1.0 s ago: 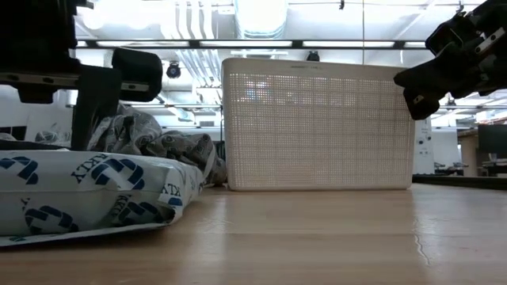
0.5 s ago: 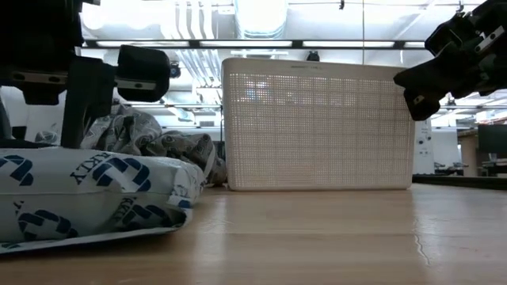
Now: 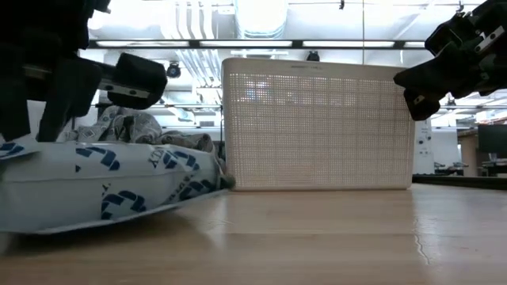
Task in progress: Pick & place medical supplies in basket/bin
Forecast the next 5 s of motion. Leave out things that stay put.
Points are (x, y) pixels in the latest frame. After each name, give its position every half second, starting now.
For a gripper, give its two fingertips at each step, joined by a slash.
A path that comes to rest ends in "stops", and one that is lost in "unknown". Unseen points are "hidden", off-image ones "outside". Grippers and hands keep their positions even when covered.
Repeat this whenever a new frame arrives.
white packet with blue logos: (105, 186) (120, 103) (174, 28) (235, 0) (282, 35) (313, 94) (332, 143) (335, 152) (338, 161) stops
robot's left gripper: (41, 153)/(40, 153) (80, 44)/(80, 44) outside outside outside (298, 59)/(298, 59) (304, 90)/(304, 90) (304, 79)/(308, 76) outside outside outside
robot's right gripper: (395, 79)/(395, 79) (395, 79)/(395, 79) (395, 79)/(395, 79) (394, 78)/(394, 78) (394, 77)/(394, 77) (395, 80)/(395, 80) (395, 83)/(395, 83) (395, 83)/(395, 83) (395, 83)/(395, 83) (393, 68)/(393, 68) (393, 66)/(393, 66)

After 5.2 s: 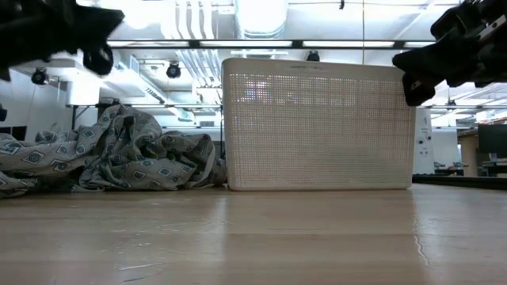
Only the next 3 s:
robot's left gripper: (121, 15)/(120, 14) (128, 59)/(128, 59) (128, 60)/(128, 60) (128, 63)/(128, 63) stops
robot's right gripper: (393, 61)/(393, 61) (392, 46)/(392, 46) (392, 54)/(392, 54) stops

